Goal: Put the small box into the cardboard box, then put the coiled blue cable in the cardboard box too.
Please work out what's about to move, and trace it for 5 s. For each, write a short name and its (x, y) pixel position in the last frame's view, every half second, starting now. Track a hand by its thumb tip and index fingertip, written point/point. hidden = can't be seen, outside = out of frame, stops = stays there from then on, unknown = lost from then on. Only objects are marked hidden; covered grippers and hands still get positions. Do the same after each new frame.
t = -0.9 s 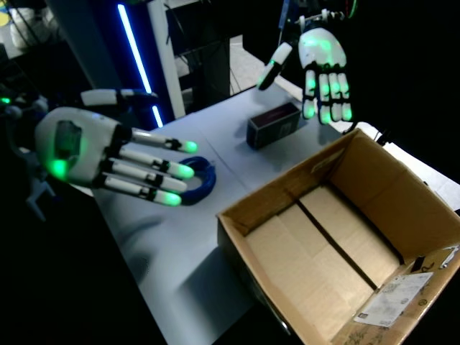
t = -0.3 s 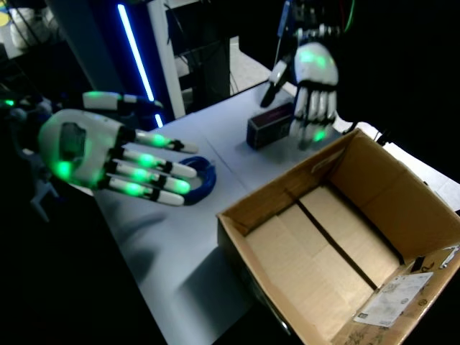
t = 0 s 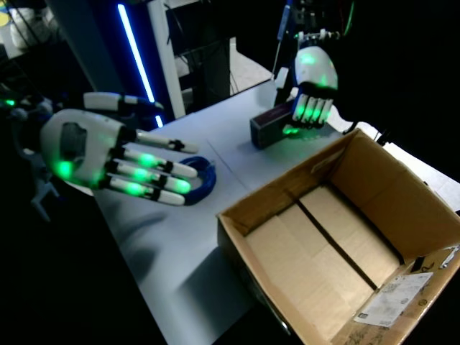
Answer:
small computer mouse box: (277, 124) (320, 78) (394, 75) (371, 145) (355, 199) (348, 229) (347, 237) (346, 241) stops
left robot hand: (163, 107)/(198, 149) (165, 111)/(199, 149) (167, 115)/(201, 153) (172, 119)/(206, 152) (174, 118)/(209, 150) (173, 114)/(210, 148) (169, 108)/(213, 144) (168, 106)/(218, 142) (174, 120)/(232, 144) (179, 142)/(238, 156) (180, 156)/(230, 169)
right robot hand: (277, 106)/(286, 132) (310, 63)/(335, 81) (372, 55)/(427, 70) (351, 126)/(396, 148) (334, 142)/(420, 157) (317, 121)/(435, 127) (296, 99)/(376, 107) (280, 86)/(340, 95) (275, 84)/(338, 94) (274, 85)/(335, 95) (274, 85)/(334, 97)

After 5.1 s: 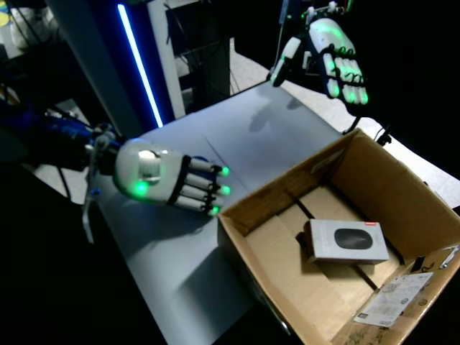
small computer mouse box: (346, 241) (346, 241) (346, 241) (346, 241) (346, 241) (346, 241) (346, 241) (346, 241) (348, 241) (355, 242) (356, 242)
coiled blue cable: (192, 180) (192, 180) (191, 180) (189, 180) hidden hidden hidden hidden (334, 201) hidden (333, 272)
left robot hand: (180, 158)/(229, 172) (183, 162)/(224, 176) (183, 164)/(226, 182) (182, 165)/(226, 184) (180, 141)/(220, 162) (181, 80)/(208, 112) (237, 104)/(274, 140) (307, 149)/(359, 187) (358, 174)/(435, 228) (310, 126)/(437, 208) (211, 95)/(314, 155)
right robot hand: (274, 86)/(334, 97) (275, 85)/(334, 96) (275, 84)/(335, 96) (276, 85)/(335, 96) (276, 86)/(335, 96) (277, 87)/(334, 98) (277, 89)/(333, 101) (276, 90)/(332, 104) (276, 91)/(331, 108) (278, 91)/(335, 106) (282, 83)/(348, 93)

